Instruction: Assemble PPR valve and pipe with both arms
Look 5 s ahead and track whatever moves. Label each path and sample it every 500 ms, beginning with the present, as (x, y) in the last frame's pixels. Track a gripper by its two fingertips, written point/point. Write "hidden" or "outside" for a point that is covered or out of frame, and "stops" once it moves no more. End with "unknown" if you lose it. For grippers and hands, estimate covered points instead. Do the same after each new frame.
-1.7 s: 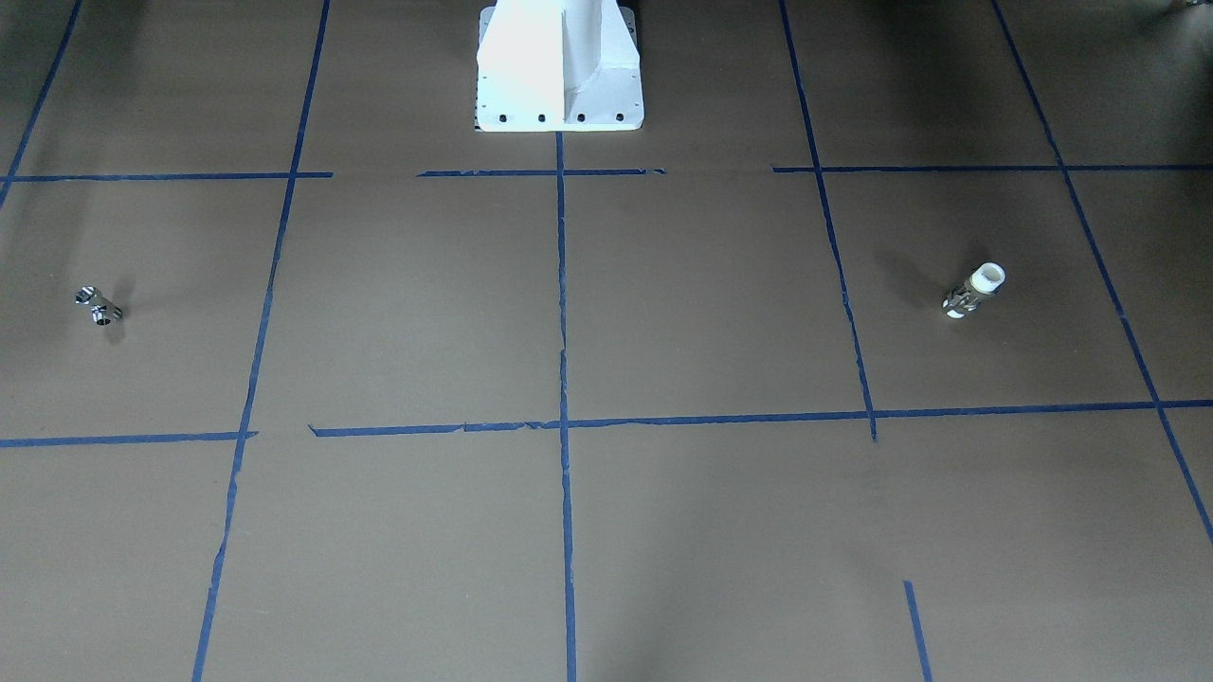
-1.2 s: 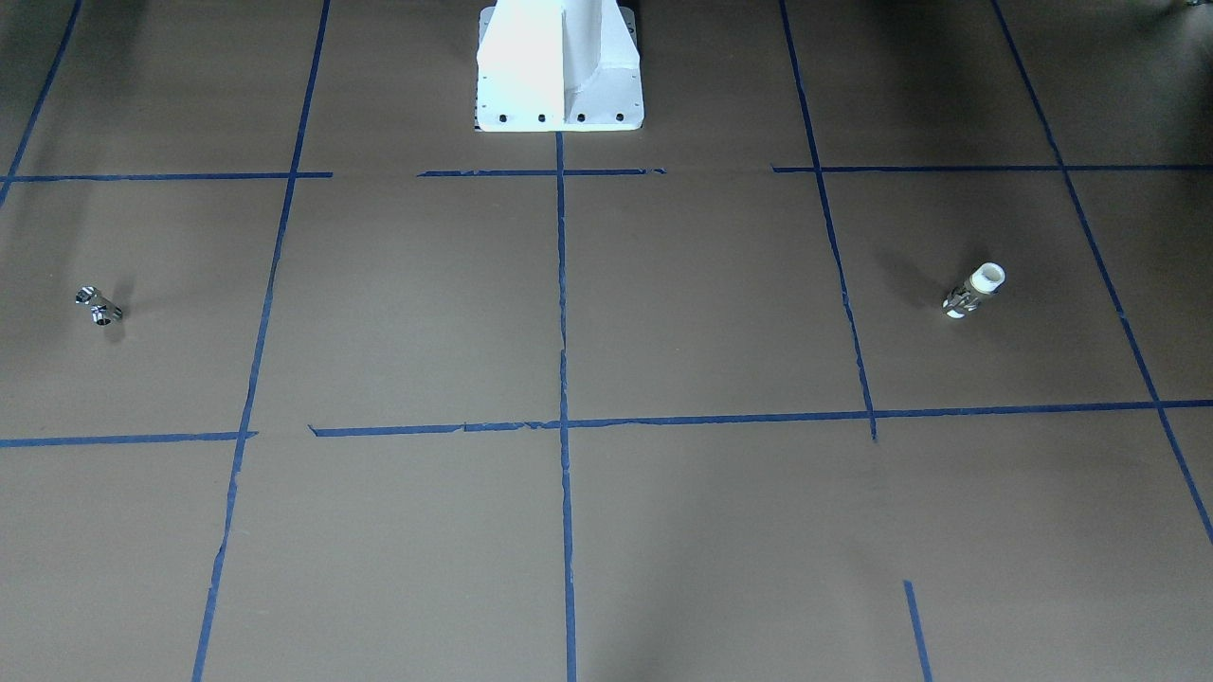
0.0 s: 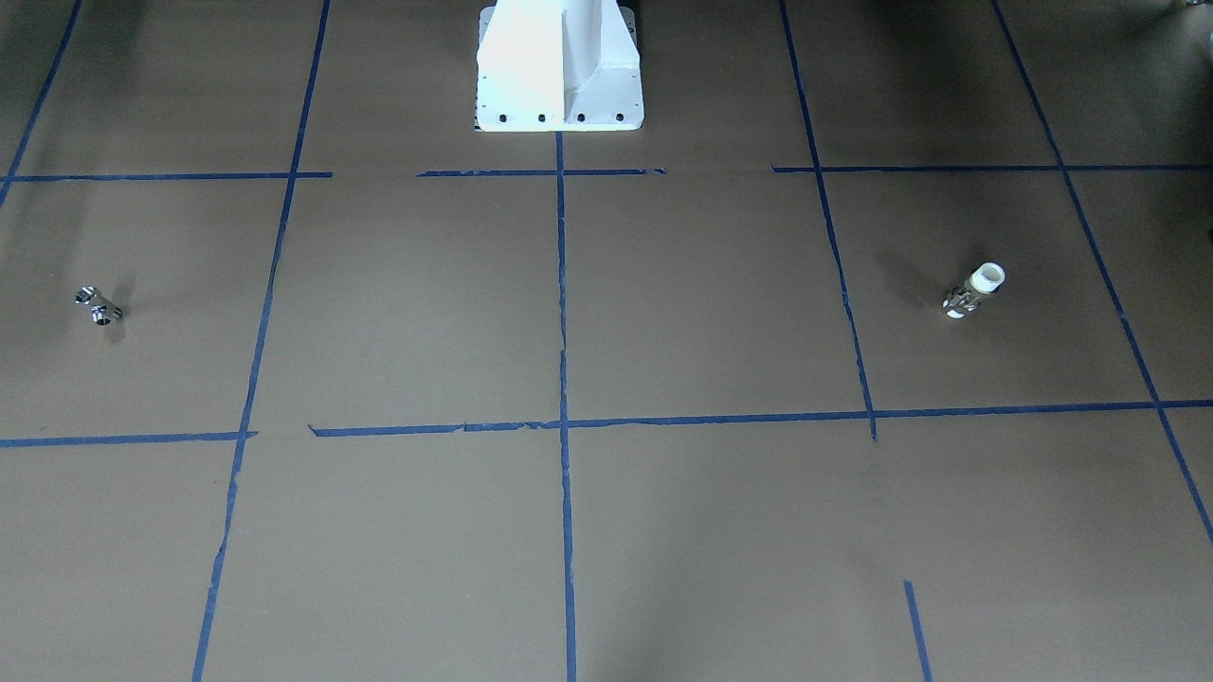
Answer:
white and metal PPR fitting: (972, 292) (972, 292) (972, 292) (972, 292) (972, 292) (966, 289) (918, 287) (775, 292) (632, 297) (573, 298) (571, 297)
robot's left gripper: outside/(1192, 247) (1128, 268)/(1062, 266) (1027, 271)/(965, 273) (1014, 274)/(954, 276) (992, 282)/(967, 283) (987, 278)/(963, 279) (917, 276)/(894, 282) (749, 256)/(729, 269) (605, 286)/(586, 302) (569, 289)/(549, 305) (566, 286)/(547, 302)

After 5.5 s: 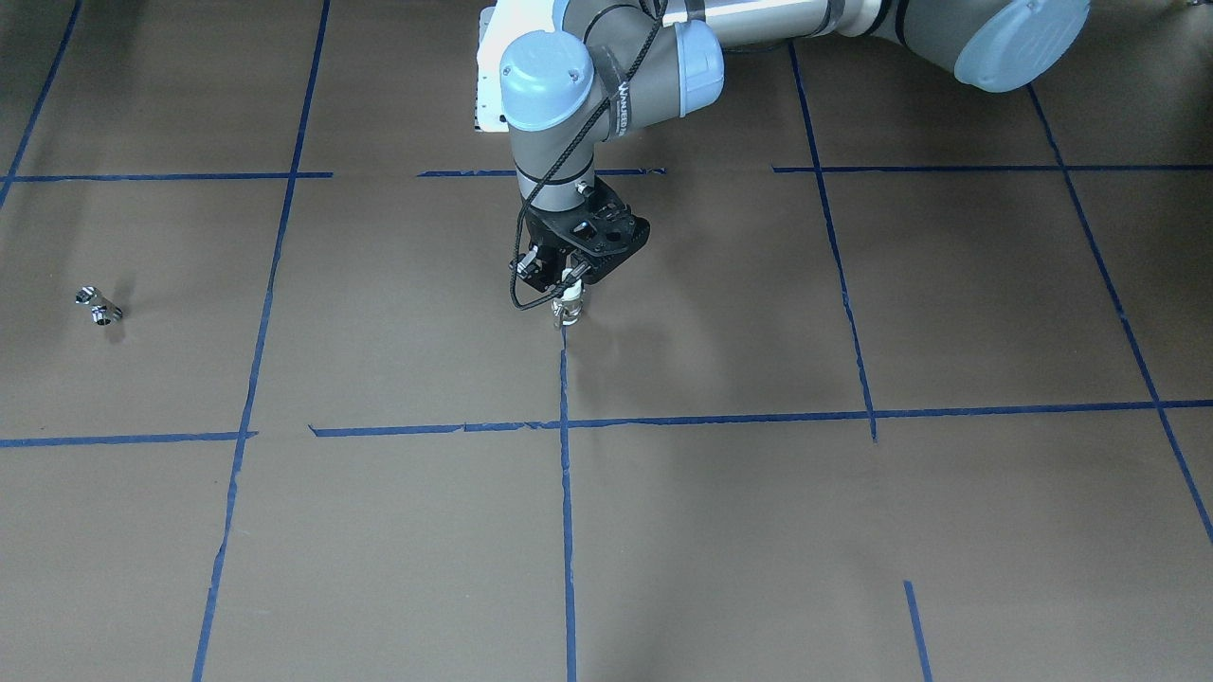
robot's left gripper: (568, 285)/(546, 303) (573, 277)/(537, 301) (647, 246)/(581, 269) (814, 253)/(742, 253) (1076, 262)/(996, 250) outside/(1198, 212) outside stops
robot's right gripper: outside outside outside outside outside outside (2, 258)/outside (96, 274)/(25, 296) (119, 285)/(52, 307) (117, 300)/(68, 318) (103, 305)/(83, 312)

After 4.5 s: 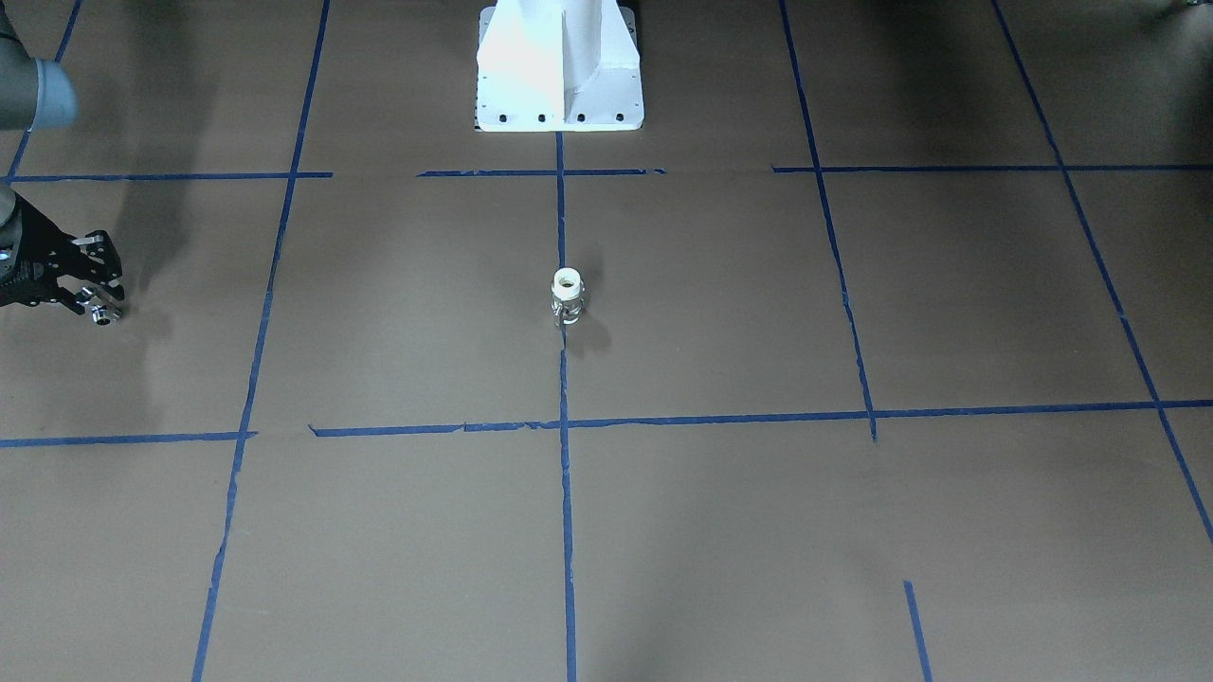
small chrome valve: (99, 305) (121, 310) (144, 314) (302, 293) (430, 277) (487, 273) (543, 269) (565, 268) stops
robot's right gripper: (115, 301)/(70, 318) (104, 305)/(83, 312) (140, 315)/(119, 322) (300, 306)/(279, 311) (478, 273)/(456, 276) (564, 268)/(541, 270) (574, 265)/(552, 267) stops

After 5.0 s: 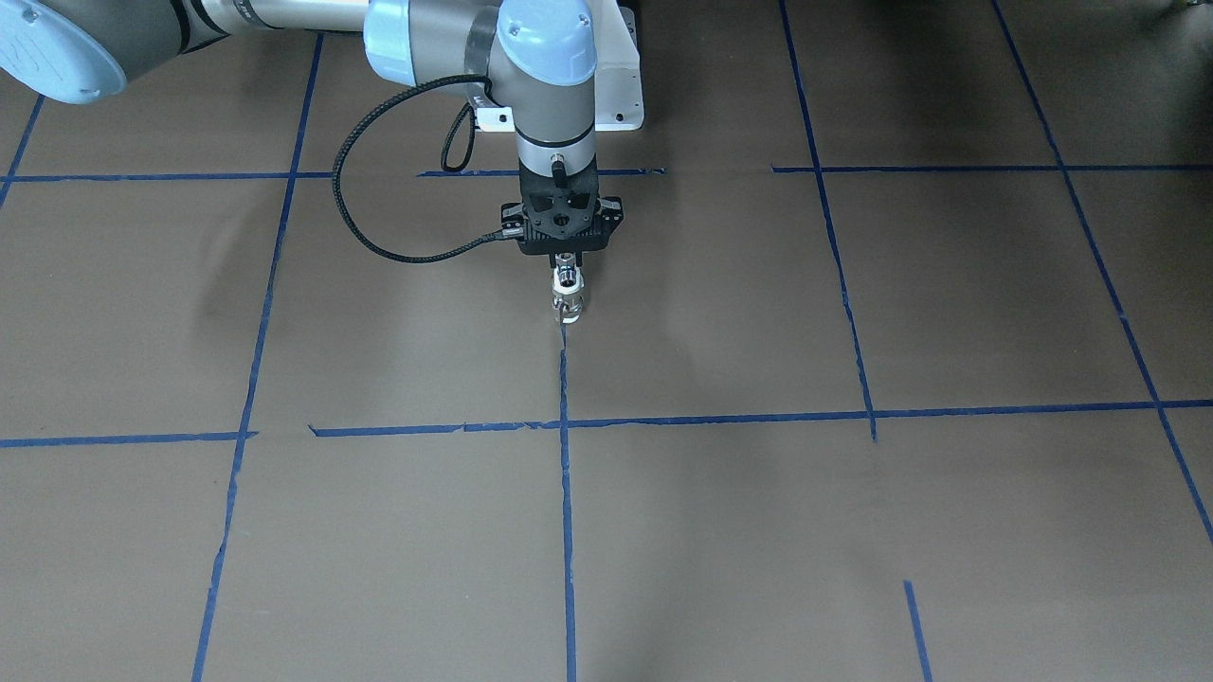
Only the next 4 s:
robot's right gripper: (579, 270)/(556, 272) (601, 263)/(530, 269) (594, 269)/(519, 277) (506, 305)/(425, 321) (264, 313)/(178, 347) outside outside outside outside

